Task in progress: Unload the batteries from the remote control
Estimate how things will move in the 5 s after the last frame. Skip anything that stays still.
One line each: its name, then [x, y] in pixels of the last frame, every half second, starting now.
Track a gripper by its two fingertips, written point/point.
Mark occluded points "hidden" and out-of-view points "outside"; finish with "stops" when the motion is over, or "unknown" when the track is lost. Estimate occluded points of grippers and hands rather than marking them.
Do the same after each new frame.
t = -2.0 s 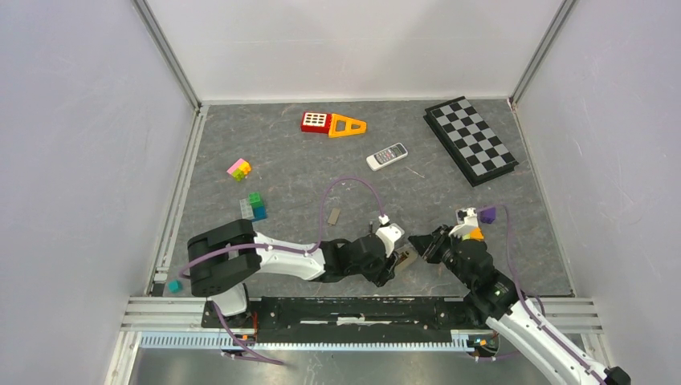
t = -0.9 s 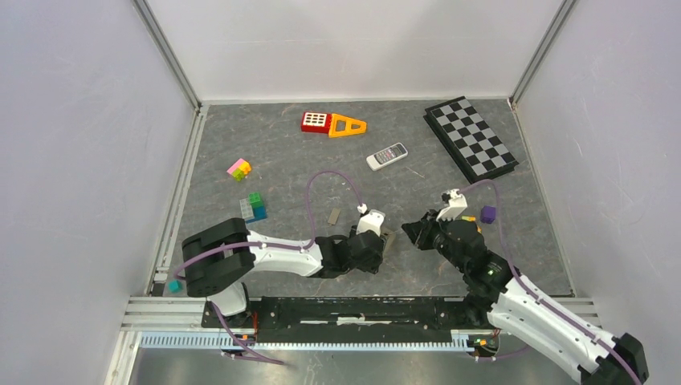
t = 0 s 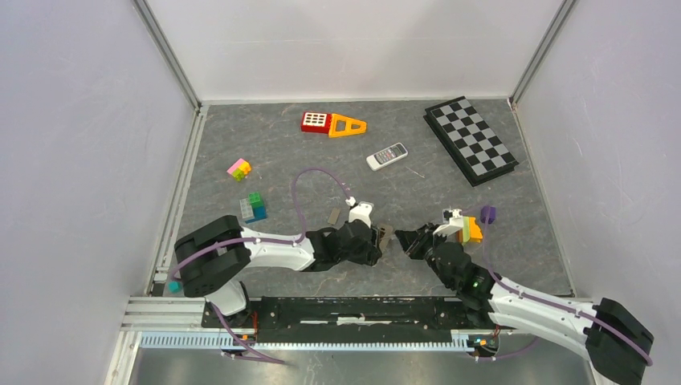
beige battery cover: [334, 216] [327, 214] [316, 210] [316, 210] hidden hidden hidden hidden hidden hidden hidden
small dark battery: [382, 234] hidden hidden hidden hidden [362, 240] [362, 240] [363, 241] [364, 242] [365, 244] hidden
robot's left gripper: [366, 249]/[380, 253] [369, 250]/[380, 252] [369, 255]/[375, 256] [350, 235]/[372, 243] [338, 234]/[362, 241] [329, 233]/[352, 245] [344, 230]/[353, 253] [354, 237]/[356, 245] [358, 238]/[360, 247] [353, 237]/[356, 247] [351, 235]/[354, 244]
robot's right gripper: [396, 232]/[398, 232] [391, 235]/[393, 236] [392, 234]/[394, 235] [397, 225]/[401, 225] [374, 224]/[377, 223] [372, 224]/[375, 222] [372, 224]/[374, 222] [375, 226]/[377, 224] [379, 229]/[380, 226] stops

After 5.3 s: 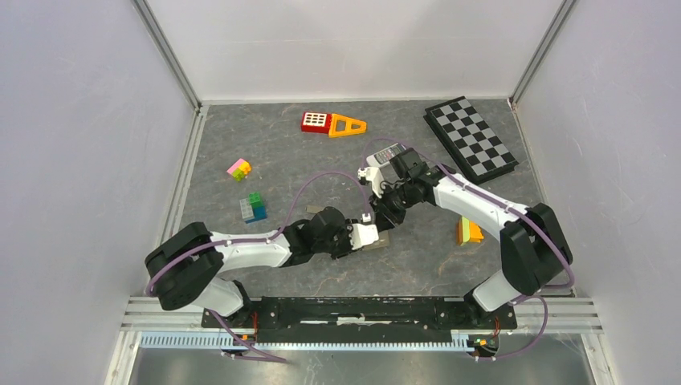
robot's left gripper: [354, 236]/[356, 247] [354, 237]/[357, 247] [347, 219]/[359, 246] [354, 204]/[364, 229] [369, 234]/[369, 234] [363, 228]/[363, 228] [362, 226]/[362, 226] [358, 214]/[364, 235] [340, 241]/[356, 253] [350, 251]/[369, 255] [353, 233]/[374, 236]
robot's right gripper: [374, 230]/[375, 227] [366, 228]/[367, 226] [382, 225]/[383, 222] [376, 222]/[377, 218] [375, 227]/[375, 223] [372, 221]/[374, 211] [361, 220]/[364, 212] [360, 217]/[361, 214] [387, 212]/[388, 211] [392, 222]/[393, 220] [392, 240]/[393, 238]

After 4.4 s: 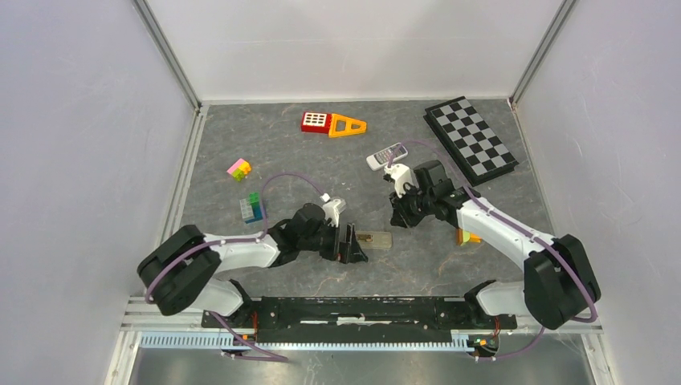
small dark battery: [364, 237] hidden hidden hidden hidden [375, 235] stops
robot's left gripper: [348, 253]/[367, 257] [356, 232]/[376, 234] [349, 251]/[374, 260] [352, 247]/[375, 256] [350, 251]/[364, 258] [355, 252]/[368, 259] stops
robot's right gripper: [392, 221]/[394, 219] [390, 242]/[391, 240] [400, 221]/[402, 220] [409, 217]/[412, 216] [393, 225]/[395, 224] [385, 232]/[387, 231] [390, 229]/[392, 228] [391, 229]/[394, 229] stops

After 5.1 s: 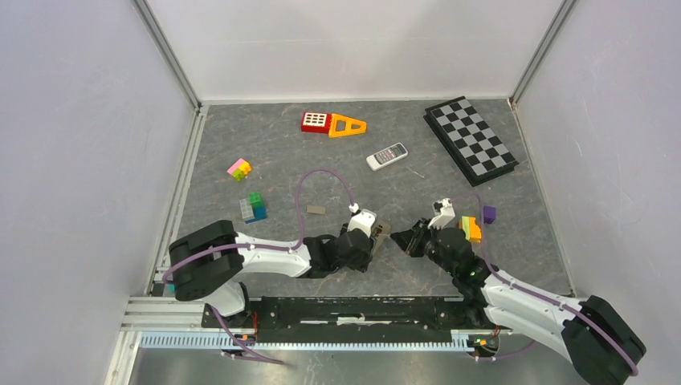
beige remote control: [376, 241] [375, 240] [353, 234] [332, 228] stops
white remote control: [386, 156] [386, 156] [386, 156] [386, 156] [386, 156] [386, 156] [386, 156] [386, 156] [387, 176] [384, 202] [385, 220]
small screwdriver: [390, 235] [387, 233] hidden hidden hidden [430, 241] stops
small dark battery: [378, 233] [376, 230] [357, 215] [339, 199] hidden hidden [338, 199] [338, 199] [338, 199] hidden hidden
robot's left gripper: [358, 251]/[371, 258] [357, 248]/[370, 254] [356, 248]/[368, 253] [316, 239]/[331, 240] [305, 237]/[332, 241] [320, 197]/[347, 202] [376, 145]/[397, 160] [371, 156]/[387, 169] [375, 178]/[383, 184] [365, 224]/[370, 228] [366, 218]/[377, 228]
robot's right gripper: [392, 235]/[394, 235] [389, 233]/[391, 233] [384, 214]/[386, 214] [419, 205]/[422, 205] [427, 212]/[429, 212] [421, 228]/[436, 229] [419, 208]/[439, 207] [416, 214]/[436, 213] stops

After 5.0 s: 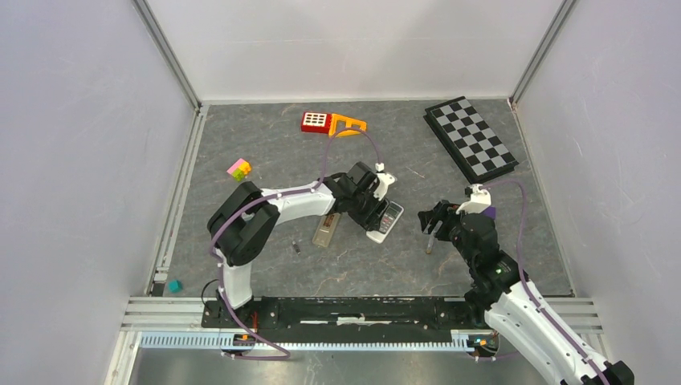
white remote control: [385, 221] [386, 221] [381, 231] [378, 232] [376, 230] [373, 231] [372, 226] [381, 210] [378, 202] stops
robot's left gripper: [367, 218]/[378, 228] [375, 222]/[375, 222] [377, 238]/[377, 238] [371, 233]/[388, 245] [363, 227]/[384, 244] [367, 228]/[378, 237] [361, 225]/[370, 231] [377, 214]/[379, 220] [376, 206]/[376, 210] [377, 208]/[375, 213] [369, 206]/[373, 216]
robot's right gripper: [420, 212]/[441, 215] [419, 213]/[439, 217] [419, 214]/[441, 218] [417, 218]/[439, 221] [417, 218]/[439, 222] [416, 221]/[438, 225] [393, 220]/[413, 217] [382, 217]/[393, 207] [389, 205]/[397, 190] [374, 202]/[381, 190] [371, 206]/[375, 197]

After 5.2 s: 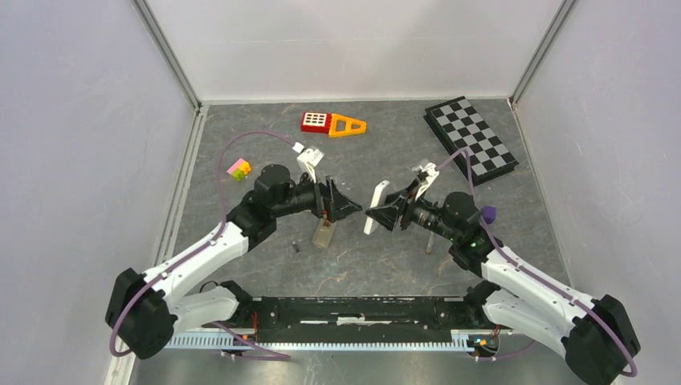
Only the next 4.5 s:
white remote control: [376, 207] [376, 218] [375, 225] [361, 221] [360, 212] [366, 203] [367, 205] [357, 200] [358, 224] [364, 251]
white battery cover: hidden hidden [376, 243] [366, 236] [371, 226] [380, 216] [384, 219] [394, 225] [398, 221] [401, 216]
robot's left gripper: [345, 198]/[361, 206] [351, 198]/[371, 207] [367, 214]/[377, 220] [364, 216]/[368, 217] [353, 204]/[356, 205] [358, 198]/[360, 199] [356, 197]/[357, 198] [346, 197]/[348, 197] [344, 214]/[346, 214] [357, 246]/[359, 246]
robot's right gripper: [367, 209]/[377, 200] [368, 227]/[379, 214] [367, 230]/[378, 217] [365, 228]/[384, 211] [373, 230]/[388, 227] [376, 213]/[381, 213] [383, 216]/[384, 215] [388, 218]/[390, 218] [394, 218]/[395, 218] [406, 211]/[422, 210]

